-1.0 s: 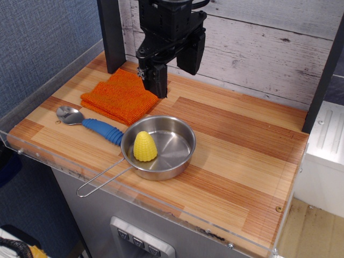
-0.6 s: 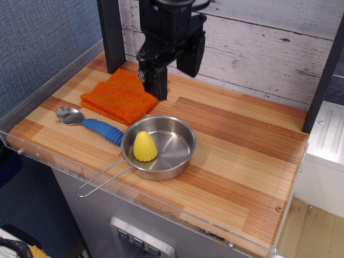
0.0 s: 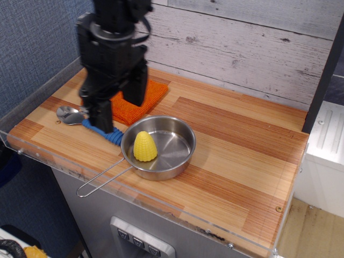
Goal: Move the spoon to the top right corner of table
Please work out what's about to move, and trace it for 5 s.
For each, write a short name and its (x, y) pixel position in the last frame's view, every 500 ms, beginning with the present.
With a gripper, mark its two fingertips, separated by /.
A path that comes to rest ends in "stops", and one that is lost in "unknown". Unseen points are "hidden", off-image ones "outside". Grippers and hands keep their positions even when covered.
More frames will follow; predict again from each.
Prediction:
blue-handled spoon: (91, 126) (91, 126) (91, 126) (91, 126) (91, 126) (91, 124) (85, 116) (96, 77) (143, 39) (190, 60) (232, 87)
steel pan with wire handle: (156, 149) (156, 149) (156, 149) (156, 149) (156, 149) (157, 150) (163, 158) stops
yellow toy corn: (145, 147) (145, 147) (145, 147) (145, 147) (145, 147) (147, 150) (154, 164) stops
black robot gripper: (106, 132)/(138, 105) (74, 132)/(104, 104) (70, 141)/(98, 116) (84, 147)/(108, 124) (96, 141)/(111, 126) (97, 138)/(108, 127) (88, 129)/(99, 118) (100, 90)/(111, 80) (147, 54)/(158, 44) (195, 74)/(205, 63) (236, 100)/(246, 90)

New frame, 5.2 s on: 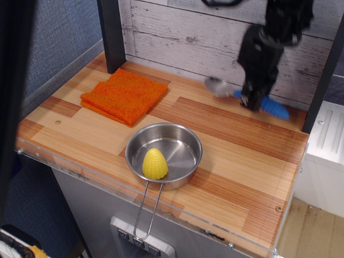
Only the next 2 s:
blue-handled spoon: (248, 98) (253, 113) (254, 113) (252, 116) (250, 118)
black robot gripper: (253, 110)/(262, 100) (257, 127)/(266, 116) (254, 133)/(270, 113) (253, 135)/(272, 112) (250, 121)/(270, 96)

